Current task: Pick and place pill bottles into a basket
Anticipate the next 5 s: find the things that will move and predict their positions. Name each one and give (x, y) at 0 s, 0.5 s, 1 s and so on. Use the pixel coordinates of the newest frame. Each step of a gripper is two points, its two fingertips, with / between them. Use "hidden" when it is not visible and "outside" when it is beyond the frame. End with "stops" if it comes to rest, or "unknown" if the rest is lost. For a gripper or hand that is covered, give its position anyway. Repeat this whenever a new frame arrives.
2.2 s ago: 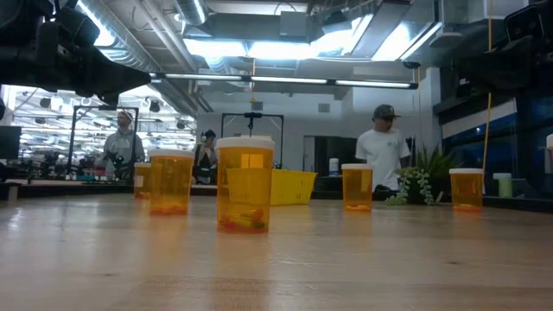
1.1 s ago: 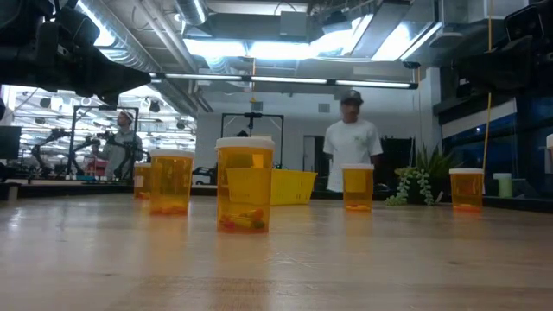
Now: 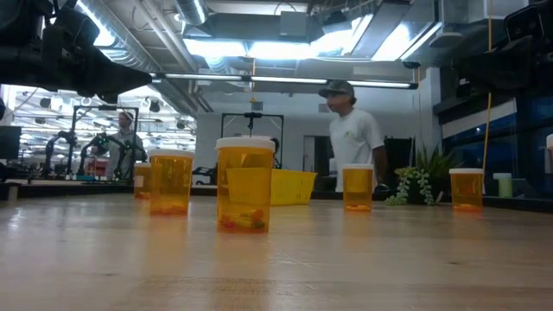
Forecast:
robot's left gripper: (150, 82)/(150, 82) (147, 81)/(147, 81) (147, 81)/(146, 81) (147, 81)/(146, 81) (151, 81)/(151, 81) (155, 88)/(155, 88) (147, 110)/(147, 110) (137, 116)/(137, 116) (135, 120)/(138, 120) (129, 127)/(142, 129) (126, 135)/(147, 139)
robot's right gripper: (460, 67)/(458, 68) (457, 70)/(455, 72) (451, 75)/(449, 76) (437, 66)/(436, 67) (429, 82)/(428, 83) (420, 68)/(420, 69) (418, 74)/(418, 74) stops

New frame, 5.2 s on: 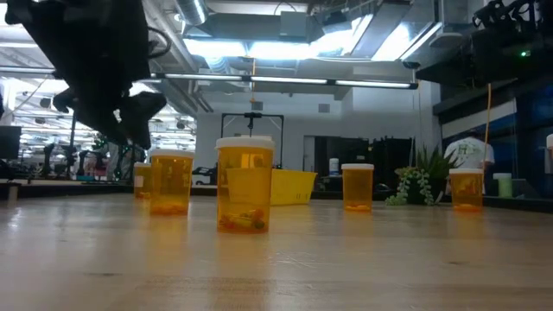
amber pill bottle with white cap: (145, 181) (145, 181) (145, 181) (145, 181) (146, 181) (147, 181) (147, 181) (150, 181) (158, 176) (182, 137) (196, 89)
robot's left gripper: (125, 142)/(147, 147) (119, 160)/(145, 165) (107, 174)/(131, 179) (120, 176)/(141, 180) (127, 176)/(148, 182) (132, 174)/(154, 179) (138, 174)/(160, 180) (148, 175)/(164, 179) (153, 173)/(168, 177) (183, 130)/(193, 130) (196, 85)/(201, 77)

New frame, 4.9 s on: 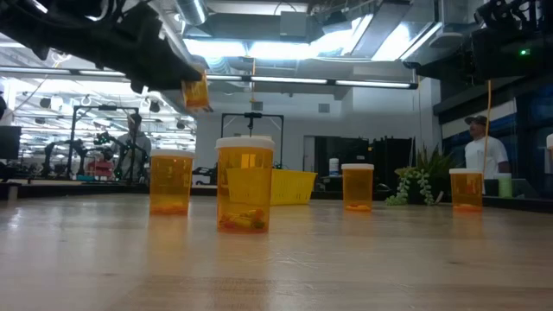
amber pill bottle with white cap: (195, 89) (198, 90) (222, 92) (250, 112) (268, 119) (276, 130) (277, 149) (277, 163) (276, 166) stops
robot's left gripper: (195, 85)/(201, 78) (199, 91)/(204, 82) (225, 93)/(230, 84) (254, 117)/(261, 113) (268, 113)/(275, 107) (271, 121)/(280, 117) (273, 152)/(283, 150) (274, 164)/(284, 164) stops

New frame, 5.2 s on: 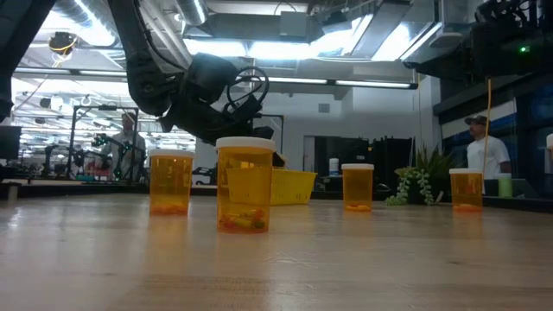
amber pill bottle with white cap: (271, 168) (272, 167) (274, 164) (278, 171) (277, 180) stops
robot's left gripper: (271, 163)/(283, 165) (273, 161)/(284, 162) (274, 160)/(285, 160) (276, 164)/(287, 165) (276, 164)/(287, 166) (273, 162)/(284, 167) (277, 156)/(288, 161) (278, 125)/(288, 129) (249, 100)/(251, 100) (211, 112)/(210, 110) (200, 100)/(200, 100)
robot's right gripper: (418, 71)/(419, 72) (418, 71)/(419, 72) (418, 71)/(419, 72) (418, 71)/(419, 72) (418, 71)/(419, 72) (418, 71)/(419, 72) (418, 71)/(419, 72) (418, 71)/(419, 72) (418, 73)/(418, 74) (409, 81)/(409, 82) (415, 89)/(415, 89)

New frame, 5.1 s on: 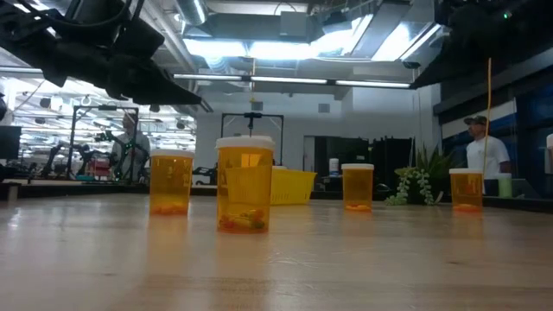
robot's right gripper: (419, 89)/(419, 90) (468, 118)/(468, 118) (495, 121)/(495, 121) (497, 124)/(497, 126) (492, 120)/(498, 129) (484, 153)/(499, 159) (475, 164)/(494, 168) (463, 171)/(480, 171) (459, 177)/(479, 176) (453, 174)/(472, 174) (454, 179)/(474, 178)

